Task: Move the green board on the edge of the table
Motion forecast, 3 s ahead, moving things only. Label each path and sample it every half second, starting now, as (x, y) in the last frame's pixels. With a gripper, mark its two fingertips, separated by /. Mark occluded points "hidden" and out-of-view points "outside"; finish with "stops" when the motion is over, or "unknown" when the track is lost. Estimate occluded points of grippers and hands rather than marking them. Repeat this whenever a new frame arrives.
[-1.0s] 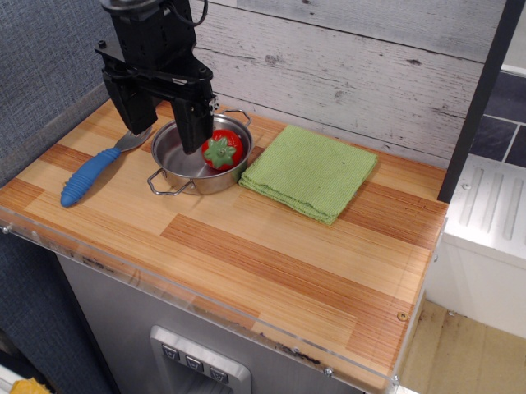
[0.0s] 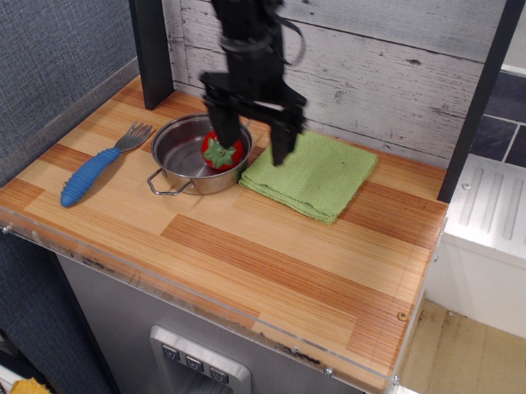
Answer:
folded green cloth: (309, 172) (309, 172) (309, 172) (291, 211) (260, 277) (256, 268) (256, 268)
black robot gripper: (228, 146)/(278, 164) (256, 146)/(307, 163) (274, 165)/(324, 181) (254, 209)/(303, 232) (220, 271)/(270, 303) (228, 218)/(285, 240) (252, 154)/(309, 173)

